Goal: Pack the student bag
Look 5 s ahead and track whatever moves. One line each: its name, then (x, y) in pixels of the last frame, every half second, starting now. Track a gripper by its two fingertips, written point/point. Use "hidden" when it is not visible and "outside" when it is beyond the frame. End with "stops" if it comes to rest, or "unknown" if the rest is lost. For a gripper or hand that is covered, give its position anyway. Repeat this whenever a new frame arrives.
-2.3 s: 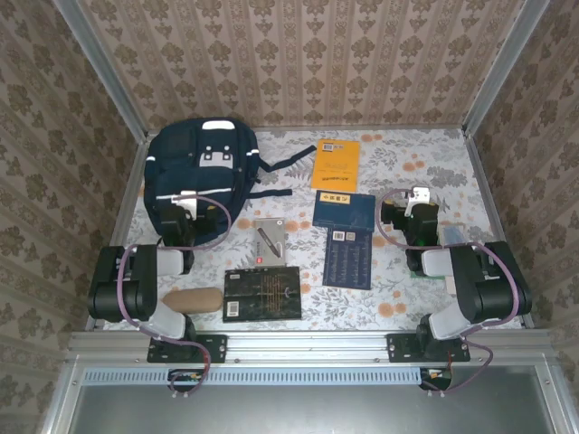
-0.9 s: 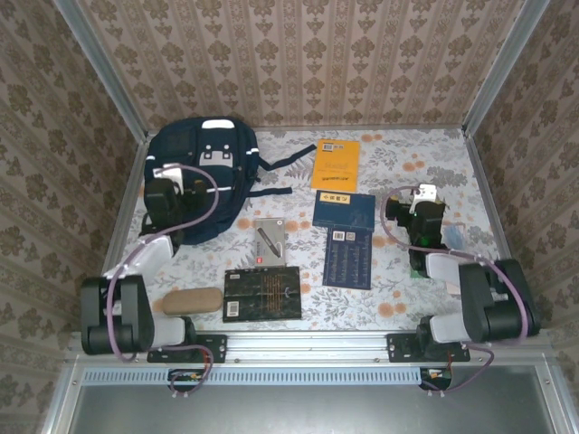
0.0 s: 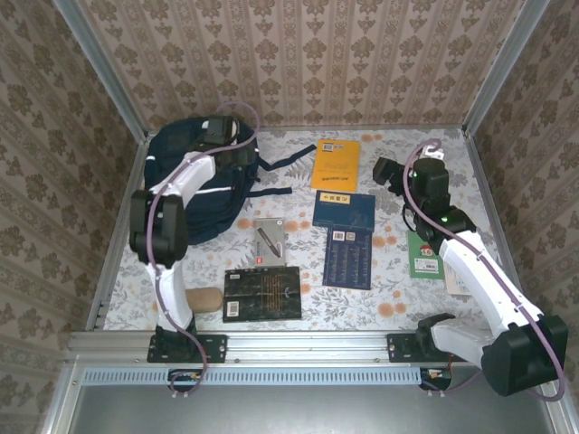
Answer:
navy backpack: (201, 179) (201, 178) (211, 179) (226, 182) (239, 184) (239, 184) (240, 180) (264, 172) (285, 178) (285, 186) (293, 173)
robot's left gripper: (229, 156)/(248, 153) (246, 157)/(260, 156) (263, 165)/(263, 165) (288, 184)/(293, 186) (244, 195)/(260, 194) (213, 243)/(230, 236) (210, 243)/(226, 235) (217, 226)/(233, 219) (239, 224)/(258, 219) (265, 229)/(279, 226) (262, 215)/(273, 212)
robot's right gripper: (385, 162)/(416, 173) (378, 173)/(410, 182) (371, 176)/(404, 185) (356, 184)/(388, 191) (318, 176)/(339, 181) (296, 172)/(314, 178) (299, 182)/(299, 182) (308, 151)/(309, 152) (344, 185)/(345, 186) (339, 184)/(340, 185) (340, 179)/(341, 179)

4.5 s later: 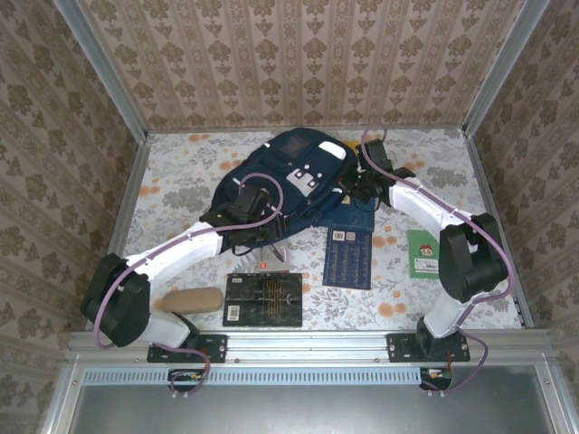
navy backpack: (285, 186) (293, 173) (299, 172) (302, 172) stops
grey pen box: (273, 247) (267, 234) (266, 230) hidden hidden hidden (266, 227) hidden hidden hidden (266, 227)
robot's left gripper: (265, 229)/(280, 227) (261, 214)/(273, 212) (259, 205)/(275, 203) (281, 226)/(292, 229) (293, 222)/(304, 225) (300, 214)/(300, 214) (285, 212)/(285, 212) (289, 215)/(296, 217) (298, 215)/(304, 218) (303, 210)/(303, 210) (277, 211)/(277, 211)

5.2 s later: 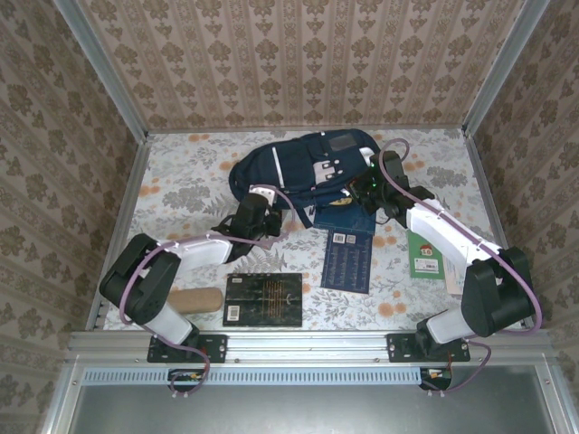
robot's left gripper: (276, 211)/(278, 212) (297, 216)/(305, 219) (302, 217)/(310, 220) (303, 211)/(312, 214) (301, 206)/(309, 209) (296, 206)/(306, 210) (294, 207)/(304, 211) (292, 212)/(303, 217) (292, 209)/(303, 214) (292, 206)/(303, 210) (292, 201)/(303, 205)

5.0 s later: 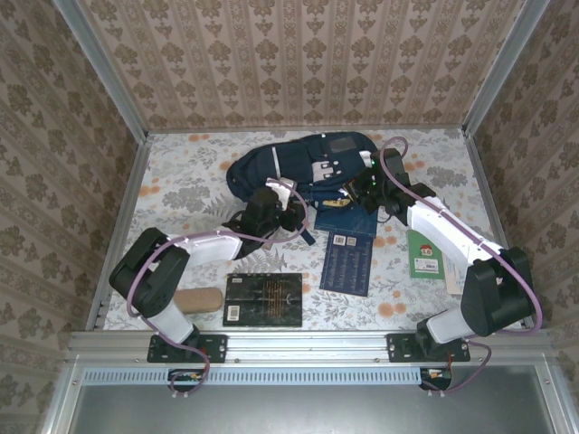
robot's left gripper: (292, 201)/(303, 205) (298, 198)/(307, 201) (306, 199)/(306, 199) (289, 196)/(289, 196) (290, 203)/(298, 206) (302, 205)/(309, 210) (300, 201)/(306, 205) (299, 200)/(307, 206) (301, 197)/(309, 203) (303, 192)/(310, 197) (307, 196)/(307, 196)

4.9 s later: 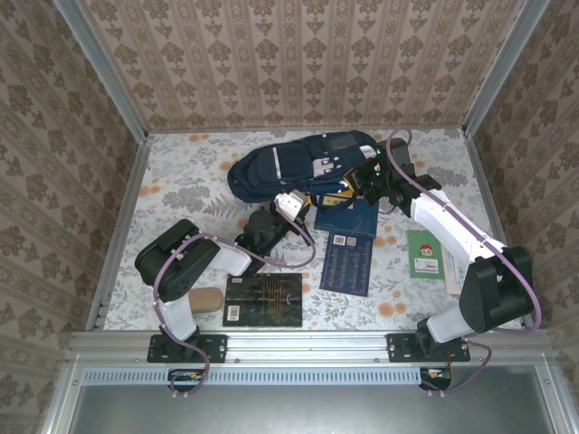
navy backpack: (303, 167) (301, 167) (301, 168) (304, 170) (304, 171) (303, 170) (303, 169) (303, 169) (307, 170) (313, 170) (315, 169)
robot's left gripper: (305, 195)/(308, 197) (300, 197)/(300, 197) (287, 196)/(287, 196) (321, 205)/(321, 205) (303, 205)/(315, 214) (280, 206)/(291, 212) (287, 201)/(296, 205) (289, 202)/(289, 202) (258, 198)/(258, 198) (264, 201)/(264, 201) (284, 207)/(284, 207)
robot's right gripper: (346, 179)/(346, 180) (345, 179)/(345, 180) (344, 180)/(345, 181) (350, 179)/(351, 180) (349, 180)/(349, 181) (348, 178)/(348, 179) (348, 178)/(348, 179) (347, 178)/(348, 179) (352, 183)/(352, 184) (364, 168)/(366, 172) (360, 161)/(372, 176)

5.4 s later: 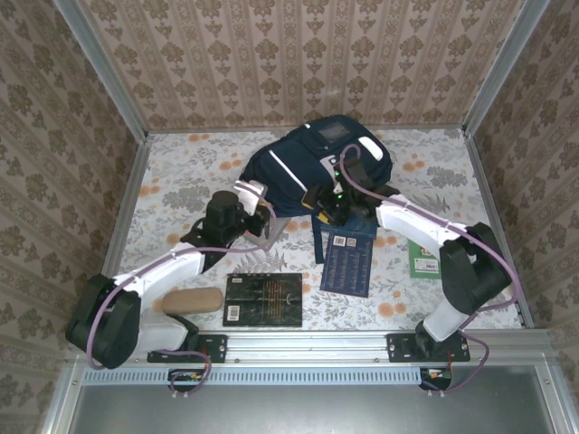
navy backpack: (317, 167) (315, 167) (318, 166) (326, 165) (330, 166) (328, 166) (327, 165) (327, 165) (329, 165) (334, 168) (339, 173)
grey pen box: (268, 227) (268, 227) (270, 227) (275, 229) (279, 231) (279, 231) (279, 231) (279, 231) (279, 231) (280, 233) (281, 235)
robot's left gripper: (265, 203)/(269, 205) (253, 204)/(261, 208) (253, 206)/(261, 210) (263, 208)/(270, 212) (264, 206)/(272, 210) (279, 209)/(287, 214) (287, 207)/(295, 211) (286, 203)/(292, 206) (282, 196)/(282, 196) (260, 187)/(260, 187) (273, 189)/(273, 189)
robot's right gripper: (306, 203)/(318, 214) (294, 206)/(301, 216) (297, 205)/(298, 206) (319, 199)/(322, 202) (317, 199)/(321, 204) (318, 195)/(318, 196) (317, 190)/(318, 190) (318, 190)/(318, 191) (321, 185)/(321, 186) (331, 183)/(331, 183) (354, 174)/(355, 175)

